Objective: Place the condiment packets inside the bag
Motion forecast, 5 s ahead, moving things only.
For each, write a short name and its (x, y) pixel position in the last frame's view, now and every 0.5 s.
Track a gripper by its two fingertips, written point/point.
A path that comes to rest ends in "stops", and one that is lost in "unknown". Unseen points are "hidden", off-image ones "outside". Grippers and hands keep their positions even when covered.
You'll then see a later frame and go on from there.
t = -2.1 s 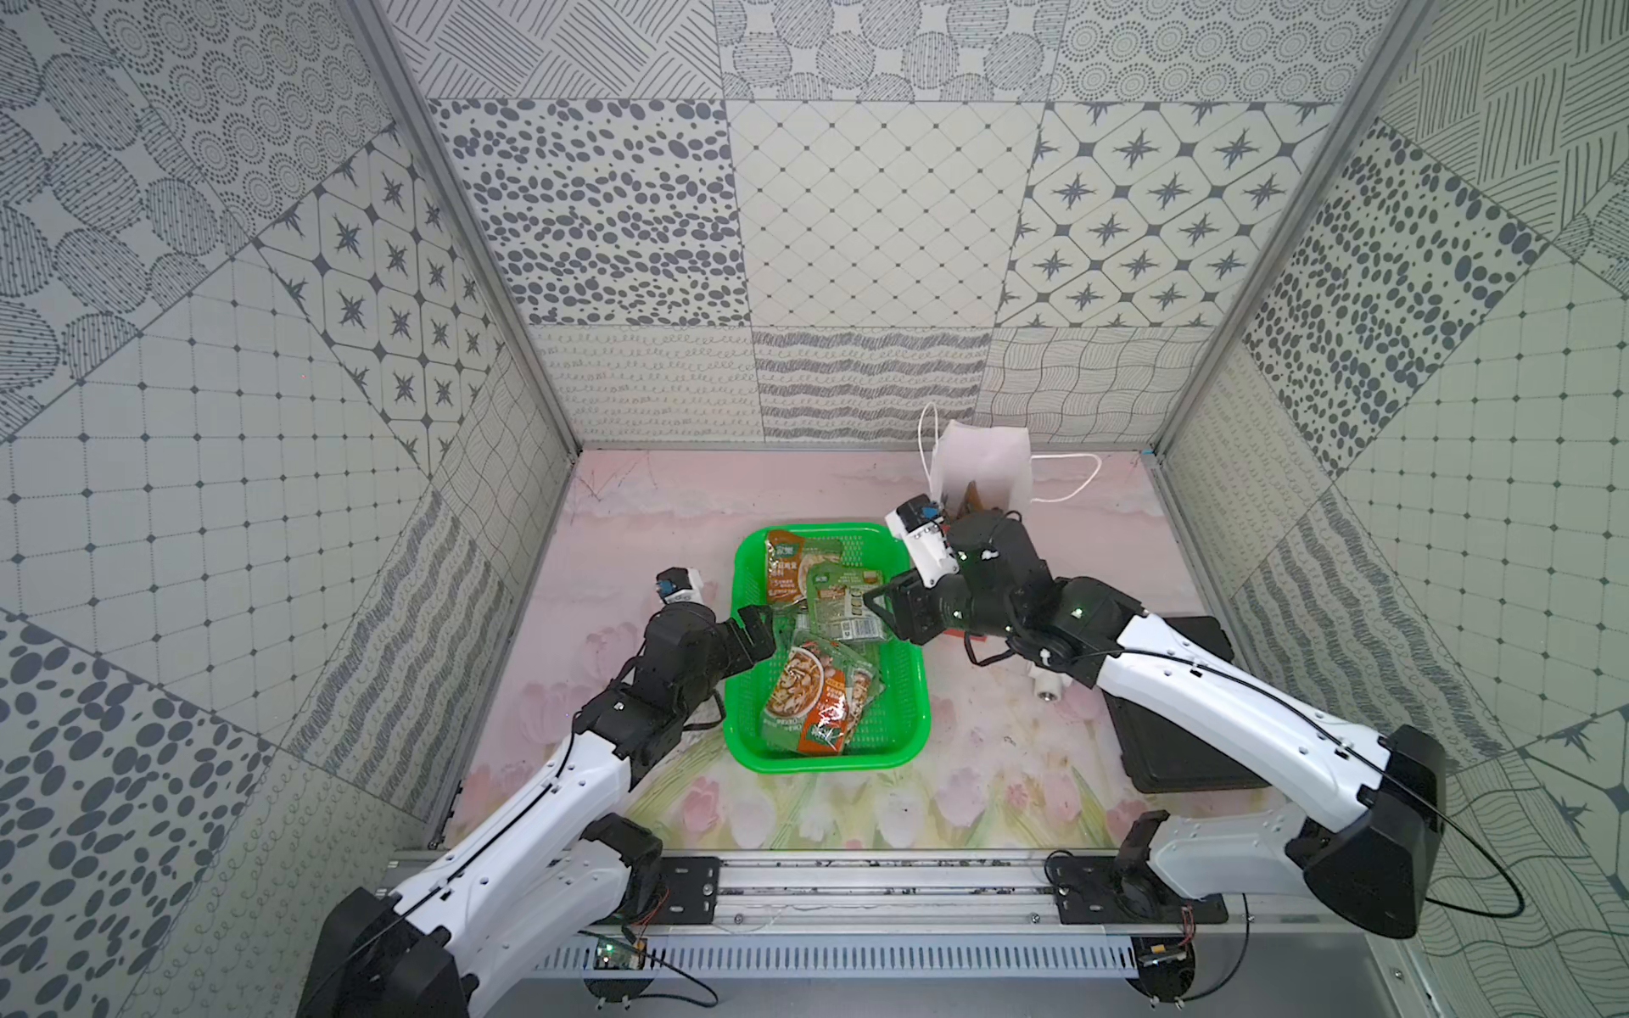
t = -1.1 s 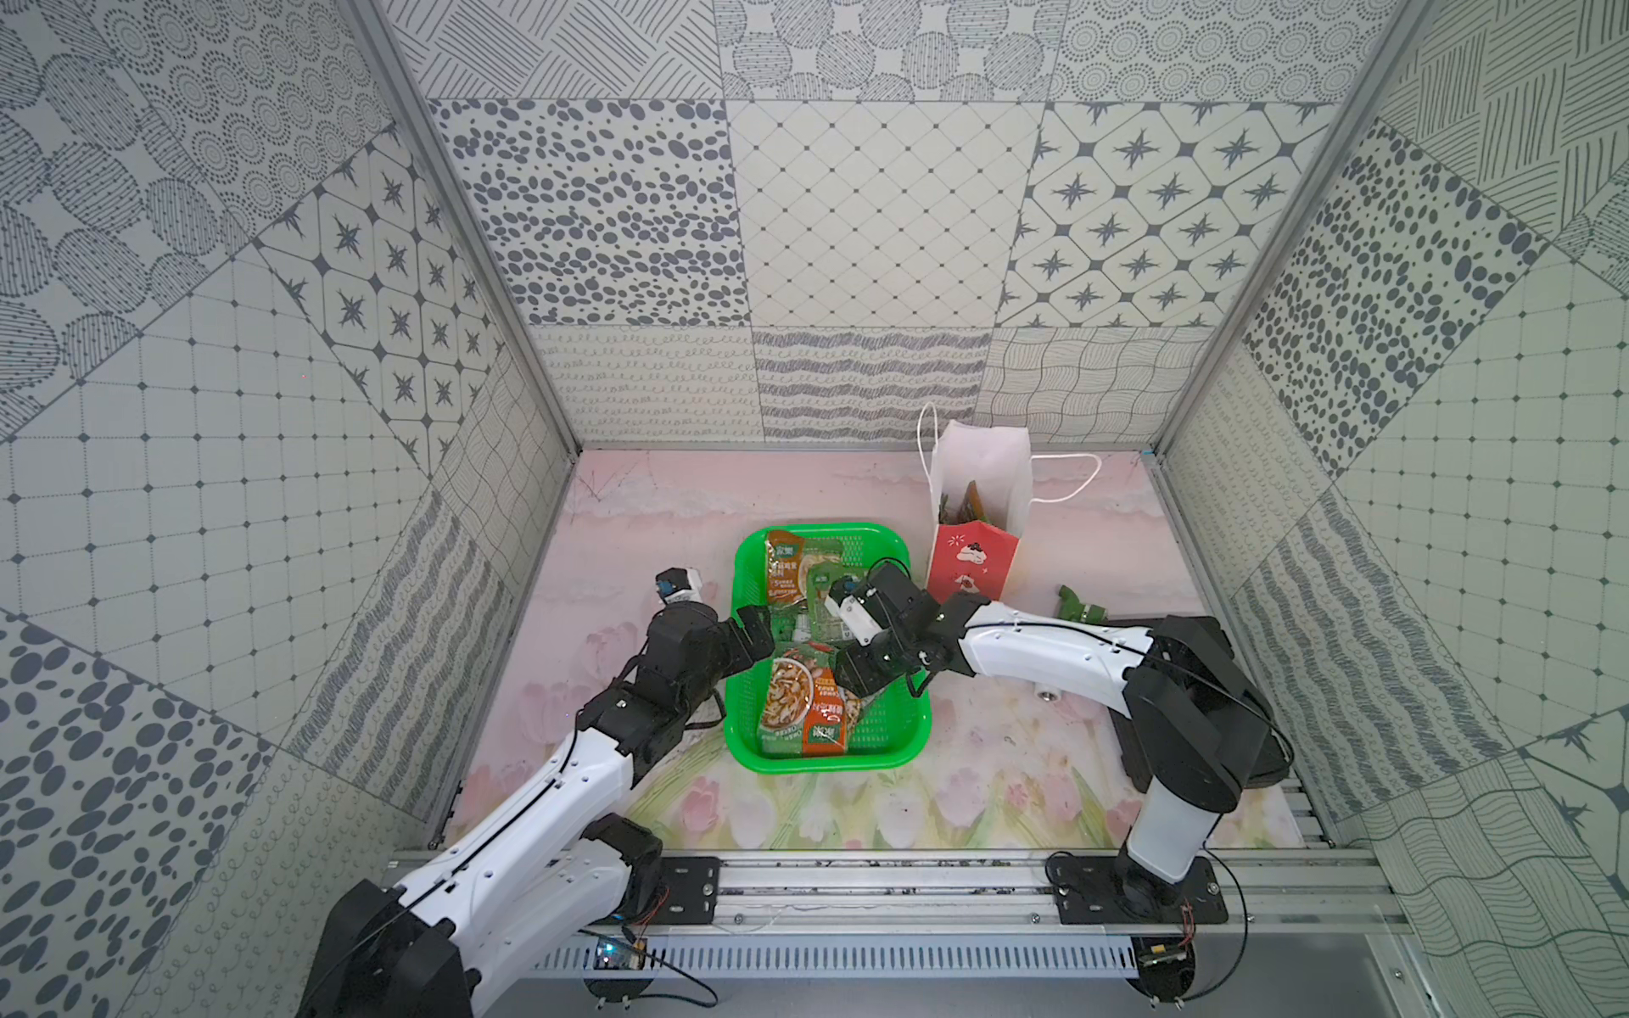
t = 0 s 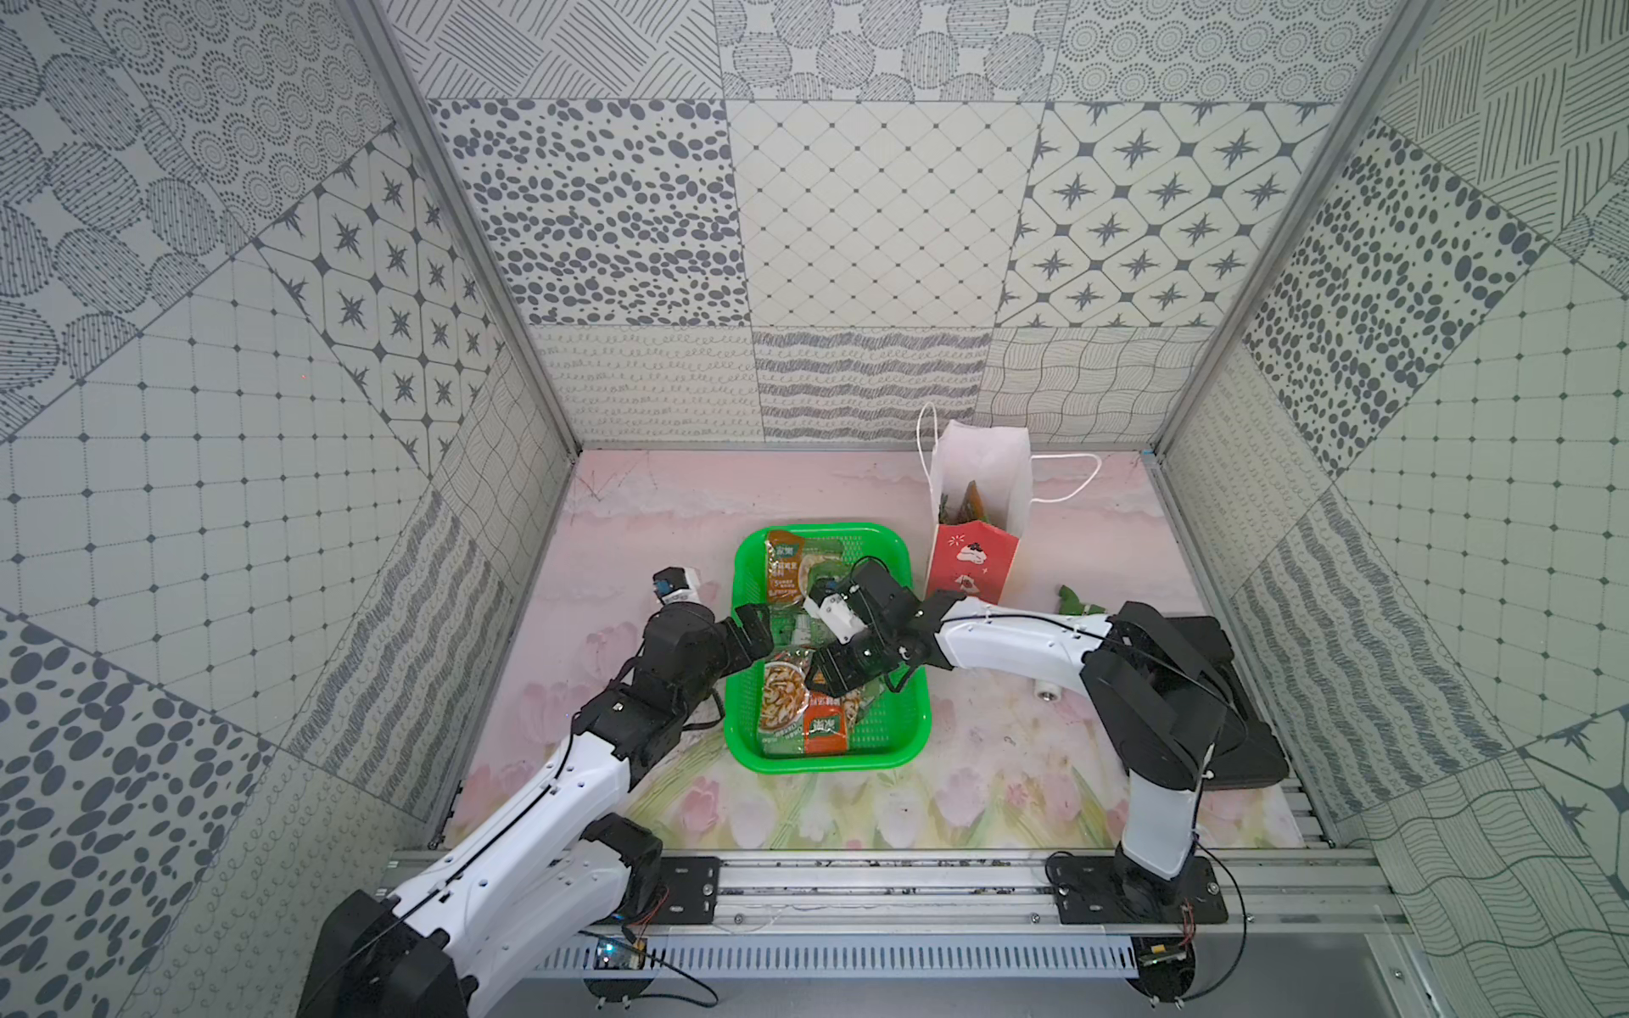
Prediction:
orange and green condiment packet: (807, 705) (799, 710) (802, 710) (805, 704) (830, 649) (906, 516) (981, 442) (984, 447) (975, 484) hidden (975, 522)
left gripper: (758, 611)/(771, 646) (758, 611)/(771, 646) (758, 611)/(771, 647) (759, 611)/(771, 649) (763, 612)/(772, 651) (777, 617)/(780, 659) (794, 618)/(792, 662) (806, 617)/(803, 660) (815, 616)/(812, 657) (822, 616)/(817, 657) (830, 618)/(825, 657)
right gripper: (807, 669)/(825, 695) (789, 682)/(814, 700) (794, 695)/(818, 710) (807, 689)/(824, 701) (841, 639)/(852, 653) (920, 528)/(930, 544) (985, 466)/(992, 483) (982, 471)/(987, 487) (975, 492)/(981, 516) (970, 489)/(977, 527) (1000, 547)/(1018, 601)

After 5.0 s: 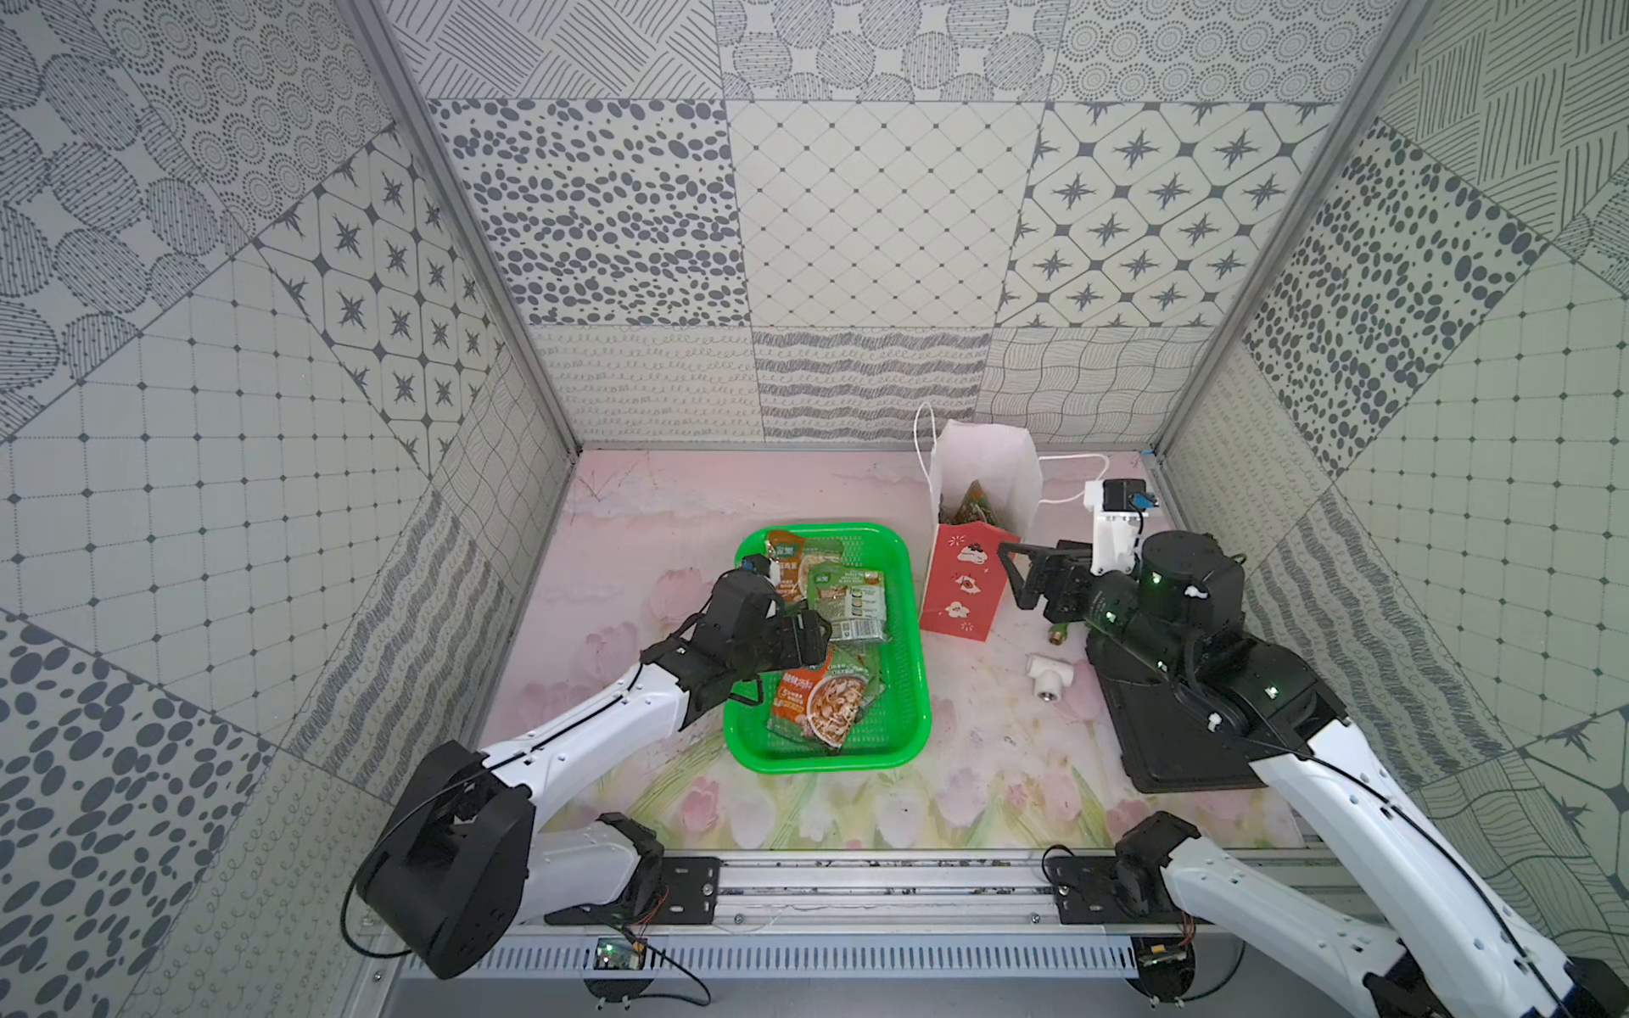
orange and green condiment packet: (825, 697) (825, 697) (825, 700) (828, 700) (855, 700) (859, 690) (860, 643) (881, 557) (941, 459) (987, 441) (986, 490)
left gripper: (830, 618)/(825, 657) (822, 621)/(822, 654) (833, 627)/(830, 660) (838, 637)/(836, 667) (845, 646)/(848, 672) (859, 664)/(854, 680) (866, 631)/(860, 646) (883, 560)/(878, 578) (948, 466)/(943, 483) (1001, 449)/(994, 471) (1039, 464)/(1025, 498)
right gripper: (1000, 547)/(1018, 601) (995, 606)/(1013, 662) (988, 605)/(1007, 660) (973, 614)/(998, 670) (975, 616)/(1000, 674) (973, 618)/(998, 676) (982, 617)/(999, 674) (1003, 613)/(1010, 669) stops

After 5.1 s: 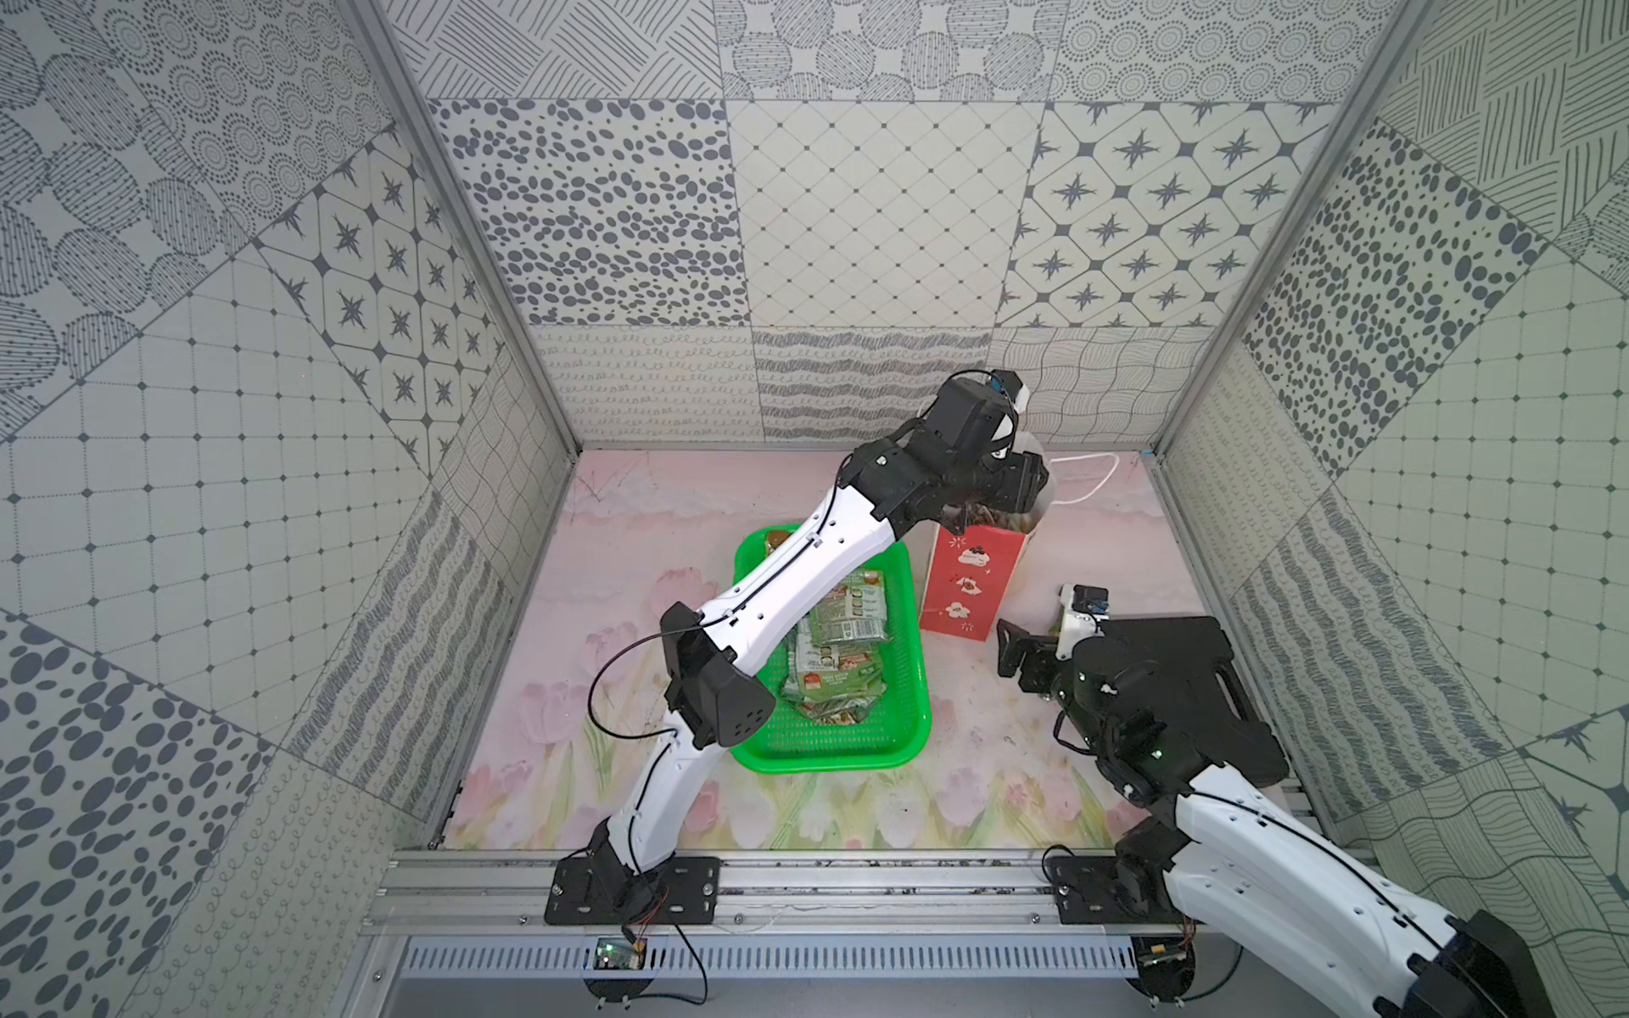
green condiment packet: (804, 573) (804, 573) hidden (804, 573) (804, 573) (807, 574) (811, 576) (835, 583) (848, 582) (848, 562) (895, 523)
green packet with white label: (848, 603) (848, 603) (848, 603) (848, 603) (848, 603) (850, 606) (852, 610) (849, 635) (842, 651) stops
left gripper: (1046, 468)/(1031, 504) (1010, 504)/(993, 545) (904, 589)/(889, 633) (844, 591)/(836, 626) (840, 588)/(822, 616) (846, 588)/(825, 616) (853, 587)/(828, 615) (859, 575)/(840, 598) (862, 578)/(850, 594) (858, 555)/(850, 573) (906, 519)/(898, 539)

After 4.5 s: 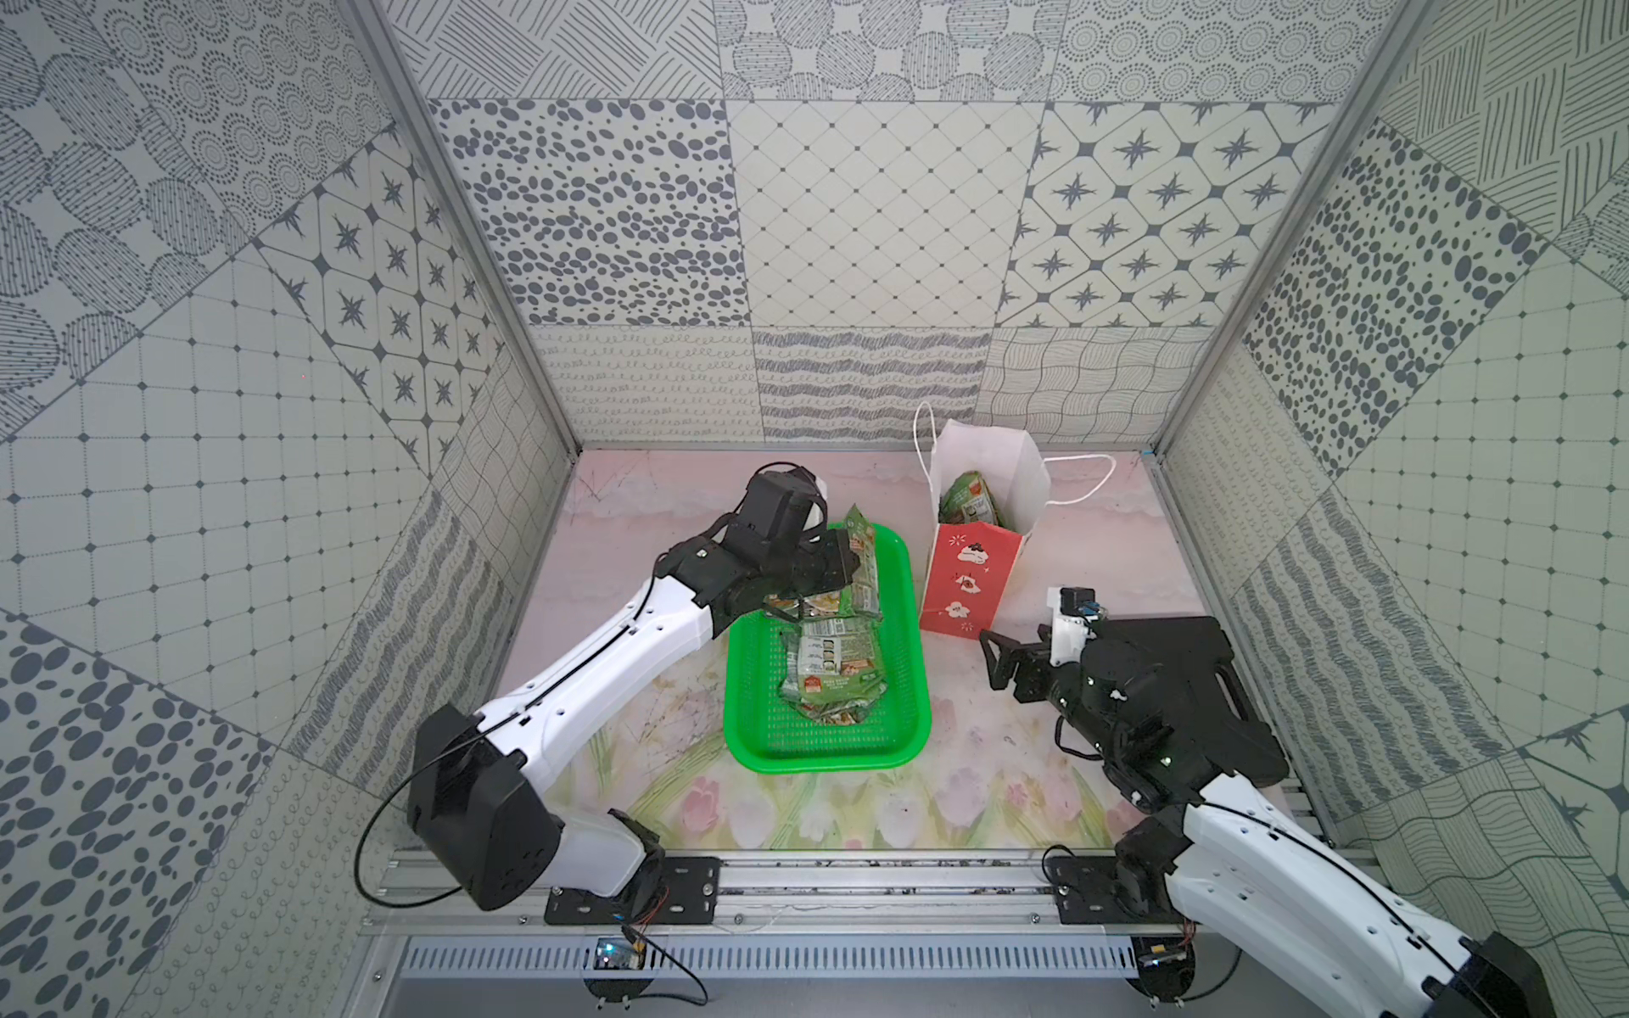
green condiment packet: (848, 562) (895, 523) (942, 484) (980, 453) hidden hidden (954, 498) stops
left gripper: (858, 555)/(850, 573) (906, 519)/(898, 539) (954, 484)/(947, 505) (992, 459)/(984, 483) (991, 476)/(980, 506) (998, 481)/(982, 519) (936, 550)/(919, 595) (828, 636)/(820, 680) (784, 633)/(787, 676) (758, 627)/(772, 666) (751, 624)/(769, 662)
right gripper: (982, 631)/(990, 685) (984, 631)/(992, 685) (986, 631)/(994, 685) (987, 631)/(995, 685) (987, 631)/(995, 685) (987, 631)/(995, 685) (977, 636)/(988, 690) (938, 648)/(959, 701) (856, 652)/(881, 700) (785, 652)/(807, 696) (756, 643)/(784, 688)

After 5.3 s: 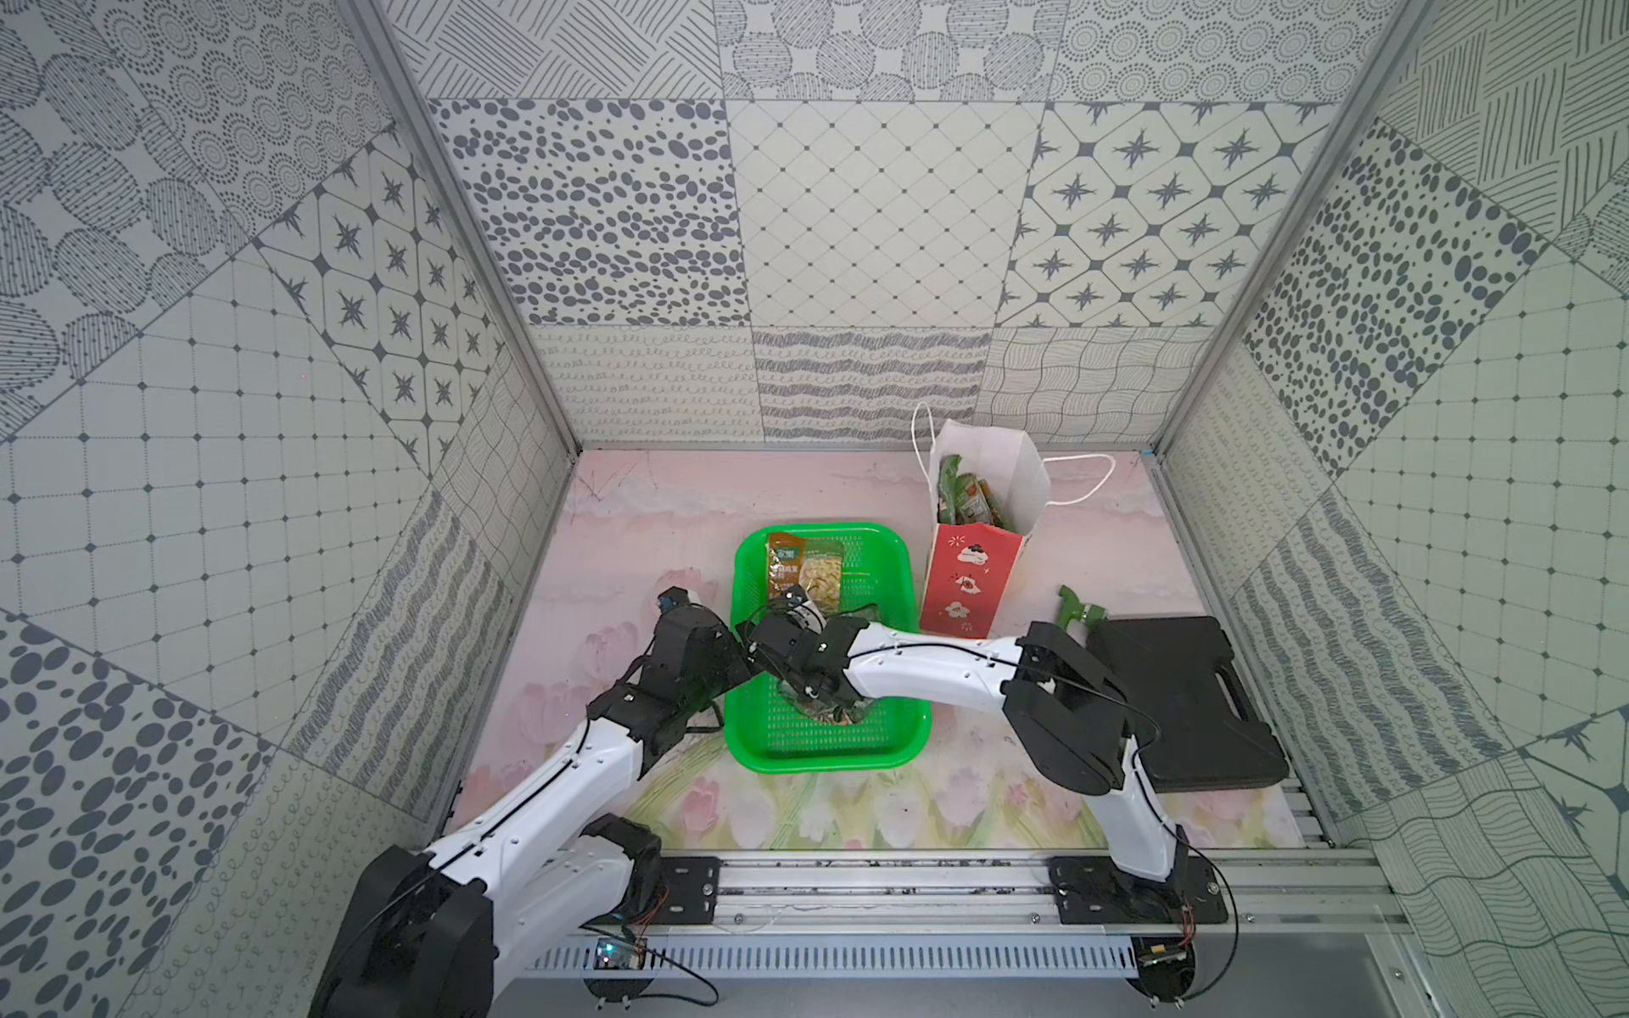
green packet with white label: (840, 657) (843, 649) (844, 645) (848, 640) (851, 635) (856, 632) (862, 625) (855, 596) (860, 544) (932, 482) (996, 455)
right gripper: (753, 641)/(781, 685) (769, 641)/(794, 682) (787, 647)/(809, 686) (797, 654)/(818, 688) (799, 663)/(825, 691) (818, 658)/(838, 680) (837, 638)/(850, 655) (844, 611)/(853, 626) (862, 568)/(872, 583) (934, 509)/(944, 525) (993, 482)/(997, 500)

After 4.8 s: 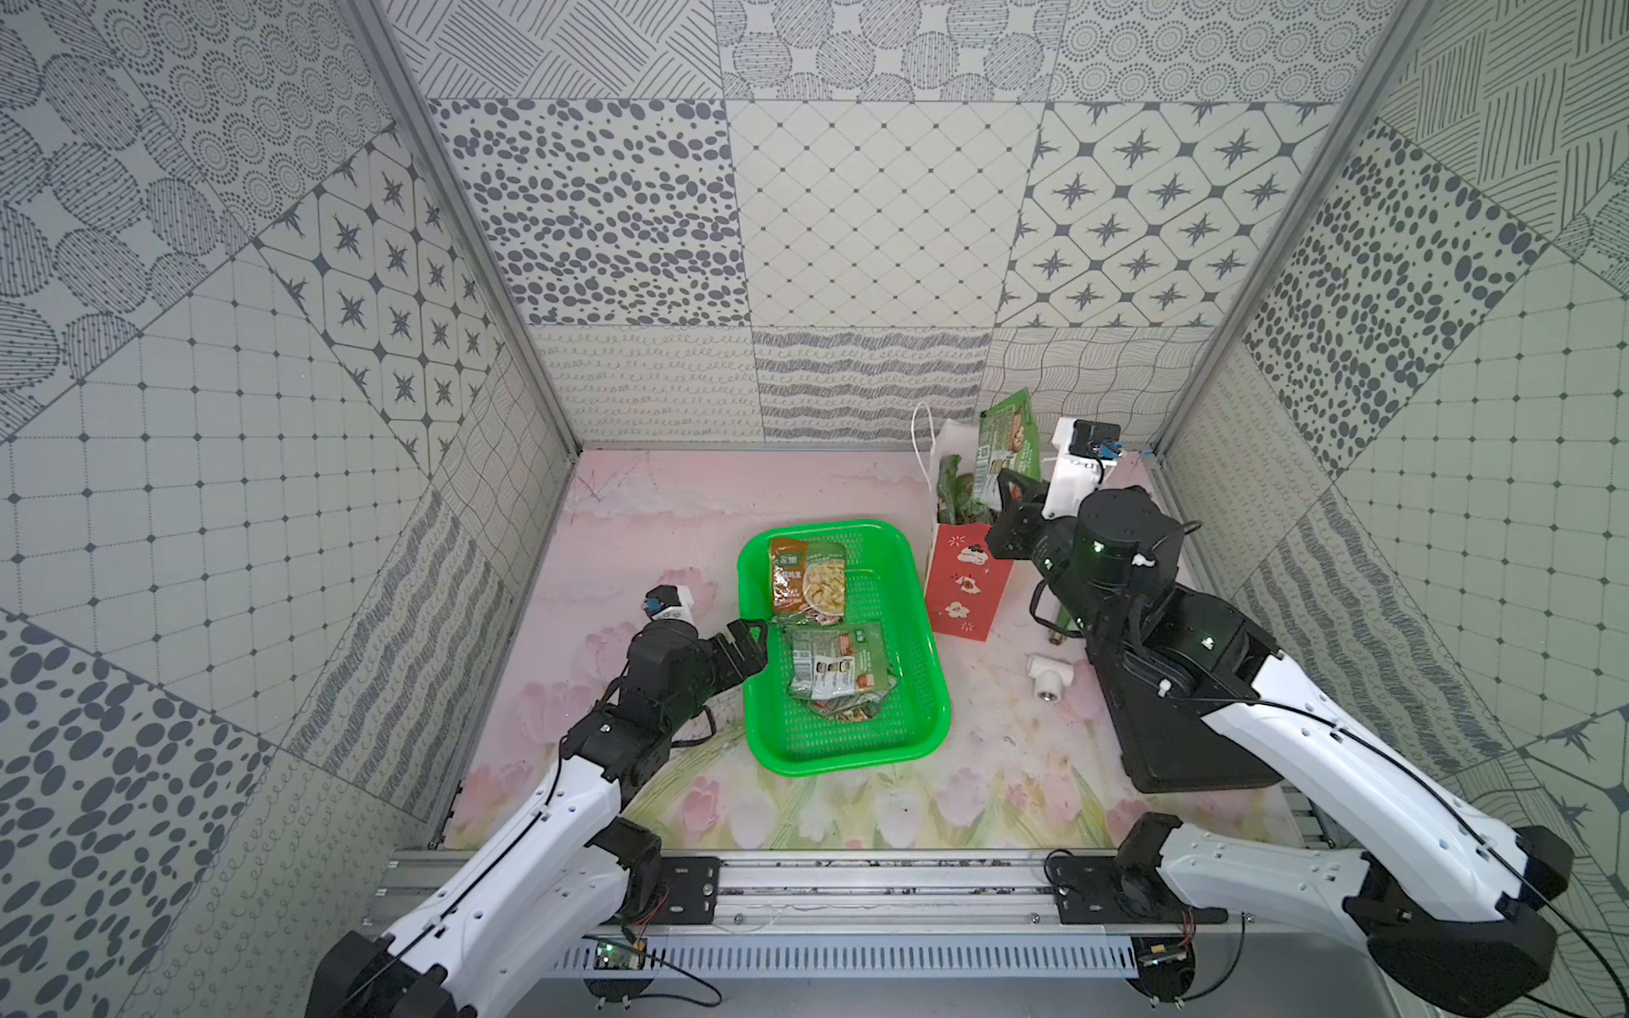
green packet with white label: (1005, 448) (982, 466) (985, 508) (990, 514) stops
right gripper: (1003, 478)/(1008, 496) (977, 486)/(980, 506) (957, 485)/(968, 523) (903, 533)/(925, 575) (829, 601)/(851, 639) (805, 627)/(825, 666) (788, 637)/(809, 676) (780, 641)/(804, 677) (779, 649)/(804, 682) (783, 655)/(807, 683) (791, 657)/(813, 682)

